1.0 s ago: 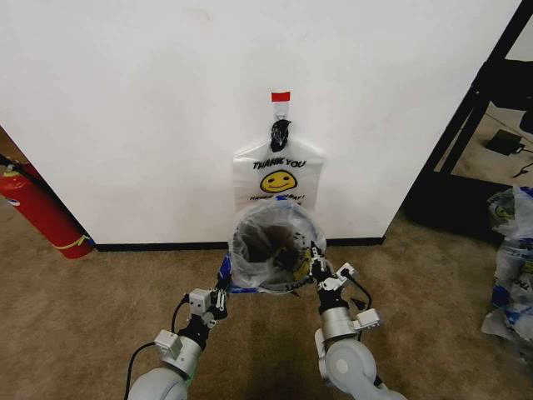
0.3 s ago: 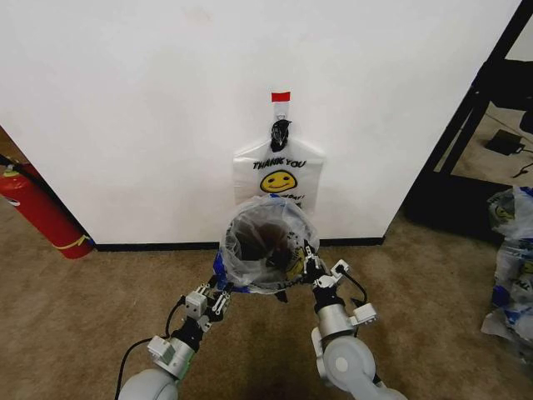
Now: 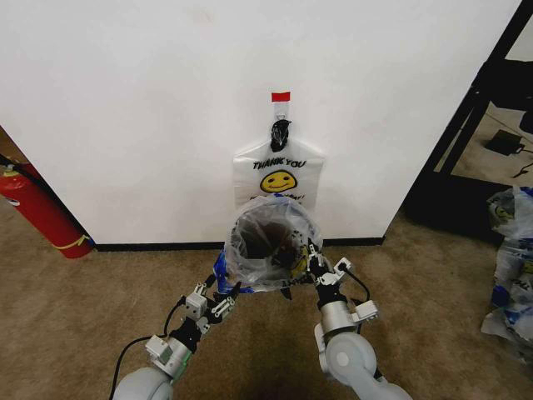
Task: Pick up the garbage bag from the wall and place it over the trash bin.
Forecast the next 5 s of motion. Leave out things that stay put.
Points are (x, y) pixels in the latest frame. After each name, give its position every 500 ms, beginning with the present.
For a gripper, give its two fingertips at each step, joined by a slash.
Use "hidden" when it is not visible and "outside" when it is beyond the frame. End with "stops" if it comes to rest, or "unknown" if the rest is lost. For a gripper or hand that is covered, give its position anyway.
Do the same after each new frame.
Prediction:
translucent printed garbage bag: (271, 244) (278, 238) (277, 237) (273, 237) (277, 235) (276, 253) (272, 277) (269, 300) (267, 310) (265, 315) (263, 309)
red trash bin: (272, 246) (280, 239) (279, 238) (273, 240) (277, 238) (276, 256) (274, 280) (272, 303) (271, 311) (268, 316) (266, 312)
robot's left gripper: (221, 273)/(241, 283) (214, 273)/(242, 289) (202, 263)/(232, 271) (198, 261)/(228, 271) (200, 265)/(230, 279) (184, 258)/(212, 276) (197, 236)/(225, 256) (216, 253)/(239, 279) (208, 252)/(232, 276) (206, 258)/(229, 281) (194, 256)/(217, 277)
robot's right gripper: (313, 237)/(313, 236) (321, 231)/(321, 231) (321, 231)/(321, 230) (314, 232)/(314, 232) (318, 231)/(318, 230) (313, 238)/(313, 238) (291, 272)/(291, 272) (292, 271)/(292, 272) (289, 276)/(289, 276) (286, 283)/(285, 284) (296, 259)/(296, 259)

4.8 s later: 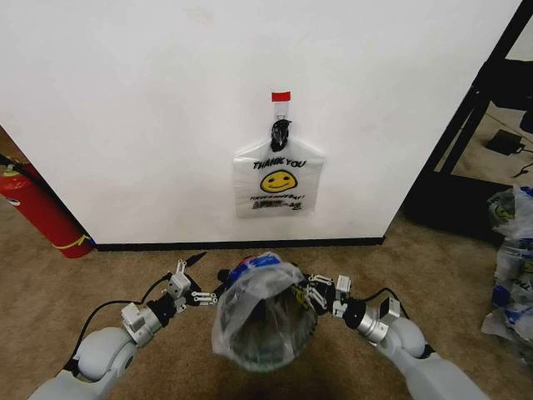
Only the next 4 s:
translucent printed garbage bag: (264, 312) (262, 304) (259, 296) (260, 296) (261, 300) stops
red trash bin: (267, 314) (265, 308) (262, 301) stops
robot's left gripper: (205, 254)/(228, 277) (164, 256)/(191, 267) (162, 267)/(190, 276) (166, 266)/(195, 276) (167, 266)/(195, 276) (167, 265)/(195, 276) (167, 257)/(197, 266) (168, 220)/(202, 223) (165, 218)/(200, 221)
robot's right gripper: (289, 273)/(289, 274) (295, 262)/(295, 262) (293, 265)/(292, 265) (296, 273)/(295, 273) (301, 291)/(293, 289) (312, 292)/(292, 291) (315, 258)/(301, 272) (362, 241)/(324, 246) (386, 240)/(344, 237)

